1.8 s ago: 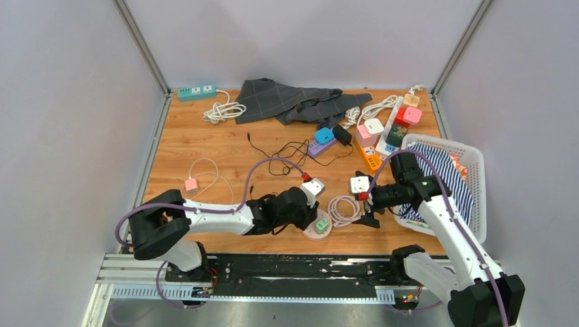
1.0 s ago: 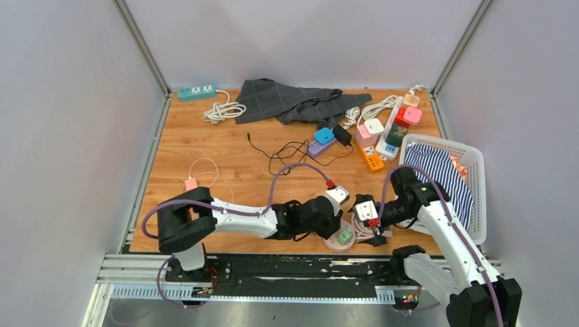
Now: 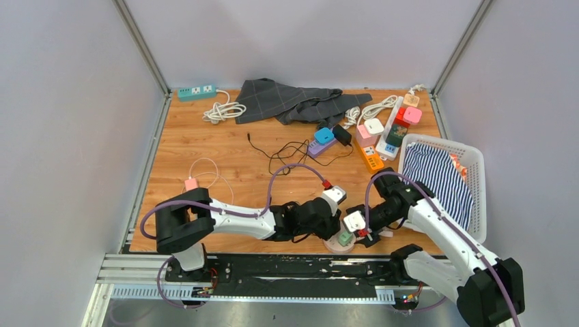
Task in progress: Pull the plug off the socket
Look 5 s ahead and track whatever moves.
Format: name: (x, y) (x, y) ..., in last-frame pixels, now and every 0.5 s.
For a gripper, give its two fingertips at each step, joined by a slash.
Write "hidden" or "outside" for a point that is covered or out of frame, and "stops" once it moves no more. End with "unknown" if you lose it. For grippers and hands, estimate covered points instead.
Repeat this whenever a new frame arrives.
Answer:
round pink power socket: (340, 238) (344, 242) (346, 243) (345, 240) (344, 238) (342, 224) (342, 216) stops
green charger plug: (345, 238) (348, 241) (350, 242) (348, 241) (347, 239) (344, 225) (342, 217) (342, 215) (343, 217) stops
robot's left gripper: (334, 225)/(339, 229) (340, 227)/(345, 231) (340, 226)/(345, 230) (333, 220)/(344, 230) (325, 214)/(337, 230) (312, 199)/(327, 224) (320, 203)/(329, 218) (333, 213)/(339, 230) (340, 213)/(344, 229) (346, 212)/(349, 227) (353, 216)/(354, 223)
robot's right gripper: (354, 243)/(344, 224) (354, 244)/(345, 229) (355, 245)/(347, 233) (353, 243)/(348, 236) (353, 243)/(348, 236) (349, 227)/(346, 220) (348, 217)/(346, 210) (345, 217)/(344, 210) (348, 224)/(344, 206) (353, 218)/(351, 195) (362, 197)/(366, 188)

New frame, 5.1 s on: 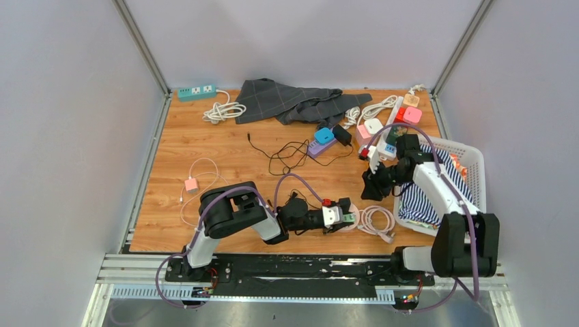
robot's right gripper: (361, 197)/(365, 190) (353, 210)/(353, 209) (352, 212)/(352, 212) stops

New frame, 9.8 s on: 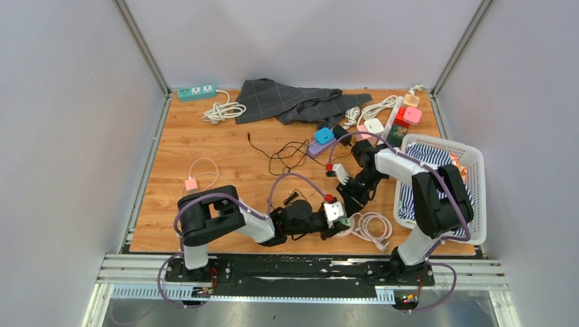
green charger plug: (344, 222) (345, 221) (346, 223) (346, 224) hidden hidden (341, 212) (315, 208) (282, 173) (250, 150) (219, 146)
robot's left gripper: (347, 219)/(349, 225) (347, 217)/(349, 223) (346, 218)/(349, 224) (348, 219)/(350, 225) (345, 217)/(348, 223) (350, 210)/(352, 216) (345, 215)/(347, 222) (319, 207)/(322, 213) (278, 167)/(283, 170) (247, 143)/(250, 141) (213, 145)/(214, 140)
robot's right gripper: (348, 218)/(349, 217) (349, 218)/(349, 217) (349, 218)/(349, 217) (349, 218)/(349, 217) (349, 218)/(349, 217) (348, 218)/(349, 218) (351, 211)/(353, 206) (356, 200)/(358, 194) (362, 199)/(364, 193) stops

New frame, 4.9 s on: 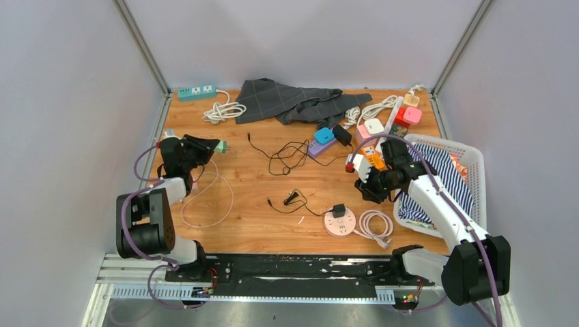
green charger plug: (221, 146) (209, 146) (202, 145) hidden (202, 145) stops
robot's left gripper: (216, 145)/(218, 140) (198, 154)/(198, 144) (195, 150)/(195, 136) (217, 134)/(221, 125) (273, 144)/(278, 150) (296, 179)/(303, 201) (321, 195)/(328, 218) (326, 195)/(335, 214) (337, 196)/(343, 211) (339, 201)/(343, 214) (343, 206)/(345, 211)
robot's right gripper: (364, 198)/(366, 191) (364, 198)/(366, 192) (364, 199)/(366, 193) (362, 200)/(364, 194) (360, 203)/(361, 196) (359, 205)/(360, 198) (358, 208)/(360, 202) stops

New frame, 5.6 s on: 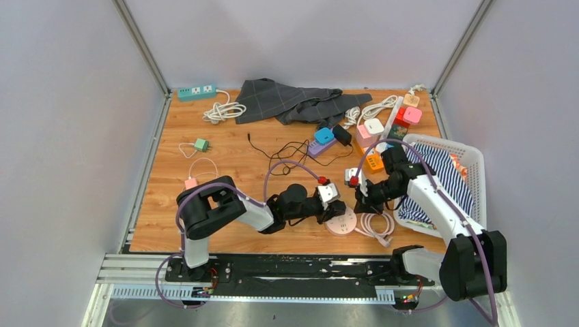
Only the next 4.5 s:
robot's right gripper: (354, 211)/(354, 211) (352, 218)/(352, 218) (350, 220)/(350, 220) stops

